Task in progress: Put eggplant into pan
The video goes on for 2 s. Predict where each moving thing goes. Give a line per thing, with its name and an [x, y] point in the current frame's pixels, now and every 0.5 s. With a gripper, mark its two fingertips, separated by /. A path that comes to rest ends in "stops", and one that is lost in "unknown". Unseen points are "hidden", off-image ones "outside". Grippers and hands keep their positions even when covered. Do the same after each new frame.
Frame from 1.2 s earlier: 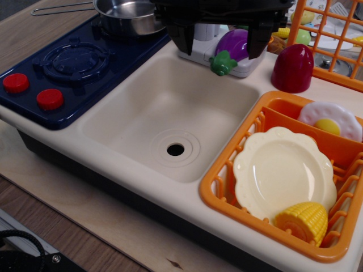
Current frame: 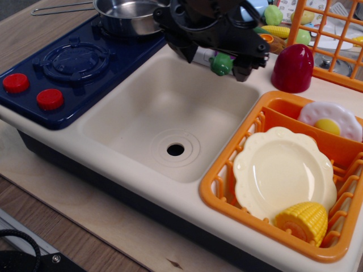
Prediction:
purple toy eggplant: [232, 50] [231, 48] [225, 44] [185, 33] [133, 13]
black robot gripper: [189, 62]/[241, 80] [195, 67]/[237, 83] [196, 68]/[231, 80] [161, 60]/[195, 69] [112, 37]/[146, 46]

